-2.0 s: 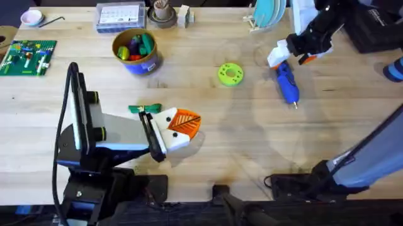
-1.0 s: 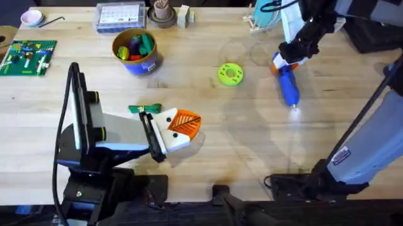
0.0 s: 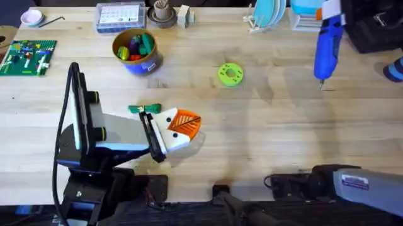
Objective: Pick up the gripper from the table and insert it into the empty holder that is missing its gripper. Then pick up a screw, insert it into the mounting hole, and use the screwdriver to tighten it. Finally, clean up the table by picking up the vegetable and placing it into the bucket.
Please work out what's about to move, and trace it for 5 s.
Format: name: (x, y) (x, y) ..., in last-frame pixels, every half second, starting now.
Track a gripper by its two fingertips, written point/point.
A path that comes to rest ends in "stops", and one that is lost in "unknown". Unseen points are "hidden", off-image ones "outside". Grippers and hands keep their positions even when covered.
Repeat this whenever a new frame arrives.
blue electric screwdriver: (329, 35) (335, 39) (318, 40) (255, 36) (198, 36) (170, 42) (157, 49) (154, 54) (152, 58) (150, 62) (166, 51)
small metal screwdriver bit: (321, 85) (308, 89) (279, 90) (231, 89) (191, 101) (174, 112) (169, 117) hidden hidden hidden hidden
right gripper: (319, 17)/(339, 17) (336, 11)/(353, 14) (325, 9)/(341, 8) (253, 12)/(264, 1) (185, 29)/(191, 11) (153, 49)/(160, 28) (139, 60)/(147, 38) (136, 63)/(143, 42) (135, 65)/(141, 45) (134, 68)/(140, 48) (151, 56)/(156, 38)

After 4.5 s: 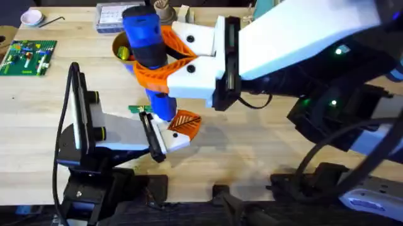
blue electric screwdriver: (150, 62) (166, 51) (182, 40) (246, 59) (291, 72) (303, 78) (301, 83) stops
left gripper: (200, 116)/(201, 119) (200, 116)/(201, 119) (200, 116)/(201, 119) (200, 116)/(201, 119) (200, 116)/(201, 119) (200, 116)/(201, 119) (199, 115)/(202, 121) (198, 112)/(204, 124) (195, 107)/(207, 130) (193, 101)/(209, 135) (165, 85)/(193, 107)
right gripper: (134, 68)/(140, 48) (151, 56)/(156, 38) (167, 45)/(172, 28) (236, 51)/(244, 43) (284, 59)/(296, 58) (295, 64)/(314, 65) (292, 67)/(318, 67) (290, 63)/(316, 60) (288, 55)/(310, 48) (287, 47)/(303, 36) (287, 45)/(302, 33)

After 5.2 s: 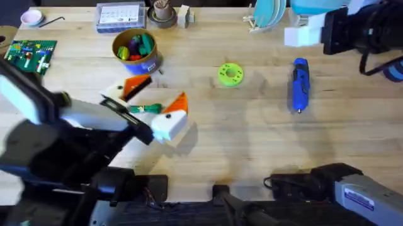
green toy vegetable: (145, 109) (145, 109) (145, 109) (145, 109) (145, 109) (145, 109) (143, 110) hidden (132, 30) (133, 35) (135, 45)
left gripper: (151, 77)/(184, 92) (140, 79)/(167, 103) (128, 82)/(149, 114) (134, 91)/(154, 118) (137, 94)/(158, 121) (137, 95)/(157, 121) (138, 102)/(150, 119) (127, 78)/(133, 87) (124, 41)/(132, 52) (127, 31)/(141, 48) (126, 32)/(149, 60)

